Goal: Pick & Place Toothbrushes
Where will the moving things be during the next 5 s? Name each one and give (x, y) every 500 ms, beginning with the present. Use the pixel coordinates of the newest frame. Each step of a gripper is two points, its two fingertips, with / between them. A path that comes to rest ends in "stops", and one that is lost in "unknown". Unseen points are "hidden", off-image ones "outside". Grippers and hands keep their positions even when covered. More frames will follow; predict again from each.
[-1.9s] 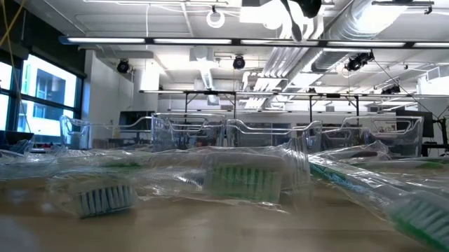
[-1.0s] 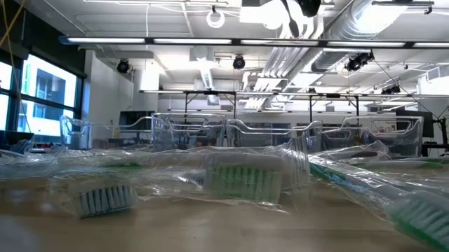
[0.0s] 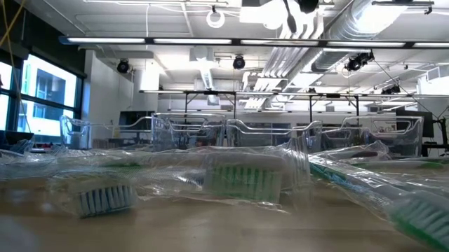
wrapped toothbrush: (286, 1) (287, 1) (287, 1) (281, 2) (270, 2) (269, 1) (267, 3) (260, 5) (249, 7) (239, 9) (223, 41)
robot's left gripper: outside outside outside outside outside outside outside outside outside outside (219, 35)/(220, 35)
robot's right gripper: outside outside outside outside outside outside outside outside (285, 5)/(287, 18) (288, 7)/(288, 15) (291, 9)/(290, 15)

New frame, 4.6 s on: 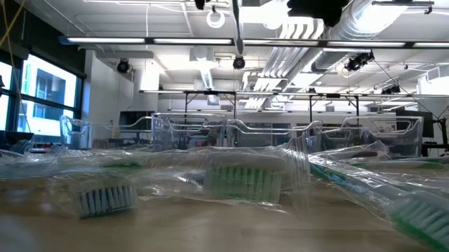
wrapped toothbrush: (236, 10) (219, 49) (202, 88) (189, 122) (188, 134) (187, 144) hidden hidden hidden hidden hidden
robot's left gripper: outside (210, 50)/(211, 49) (200, 86)/(201, 85) (199, 113)/(200, 113) (196, 131)/(197, 130) (194, 132)/(199, 131) (195, 133)/(200, 130) (197, 125)/(202, 123) (212, 85)/(216, 83) (225, 37)/(227, 35) (228, 12)/(229, 9)
robot's right gripper: (288, 7)/(288, 14) (291, 11)/(291, 16) (294, 17)/(293, 21) (295, 19)/(295, 24) (296, 20)/(295, 25) (296, 20)/(295, 25) (296, 20)/(295, 24) (296, 21)/(296, 26) (295, 19)/(295, 24) (291, 11)/(291, 16) (291, 12)/(291, 17)

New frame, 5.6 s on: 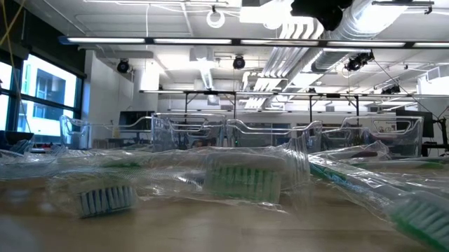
robot's left gripper: outside outside outside outside outside outside outside outside (208, 43)/(213, 34) (194, 108)/(205, 101) (198, 134)/(211, 126)
robot's right gripper: (292, 7)/(291, 13) outside/(291, 4) outside outside outside outside outside outside outside (282, 15)/(281, 19) (286, 22)/(284, 25)

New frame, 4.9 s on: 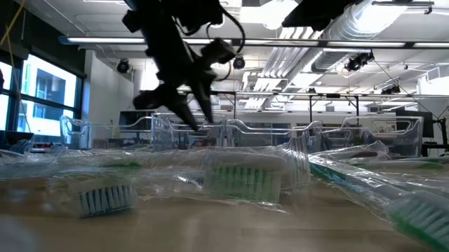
wrapped toothbrush: hidden hidden hidden hidden hidden hidden hidden (252, 67) (275, 13) (280, 2) (280, 1)
white toothbrush in clear wrapper: (340, 154) (340, 154) (340, 154) (340, 154) (340, 154) (343, 154) (351, 153) (356, 152) stops
robot's left gripper: (196, 129)/(209, 122) (187, 141)/(200, 135) (192, 140)/(204, 133) (183, 150)/(196, 146) (192, 164)/(206, 159) (198, 162)/(207, 159) (219, 132)/(221, 131) (257, 61)/(257, 61) outside outside outside
robot's right gripper: (285, 21)/(284, 25) (287, 24)/(285, 27) (290, 29)/(288, 32) (291, 30)/(289, 33) (294, 35)/(292, 38) (293, 34)/(291, 36) (293, 34)/(291, 37) (300, 22)/(298, 24) outside outside outside

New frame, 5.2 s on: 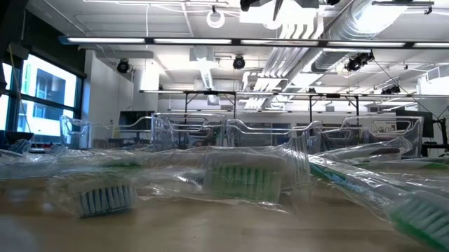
wrapped toothbrush: (280, 1) (283, 1) (283, 1) (284, 1) (281, 15) (272, 50) (263, 85) (271, 120) (274, 130) hidden hidden
robot's right gripper: outside outside outside outside outside (278, 26)/(278, 26) (263, 84)/(263, 84) (275, 124)/(275, 124) (275, 129)/(275, 128) (274, 128)/(274, 128) (270, 110)/(270, 109)

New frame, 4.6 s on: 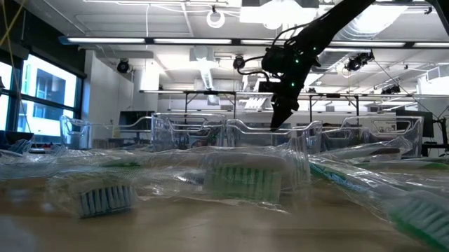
robot's left gripper: outside outside outside outside outside outside outside outside outside (188, 6)/(187, 5) (146, 16)/(146, 15)
robot's right gripper: (273, 128)/(273, 127) (265, 97)/(266, 96) (262, 43)/(263, 45) (262, 28)/(262, 29) (275, 19)/(275, 20) (294, 14)/(294, 14) (295, 6)/(295, 7) outside outside (297, 8)/(297, 8) (298, 8)/(297, 8)

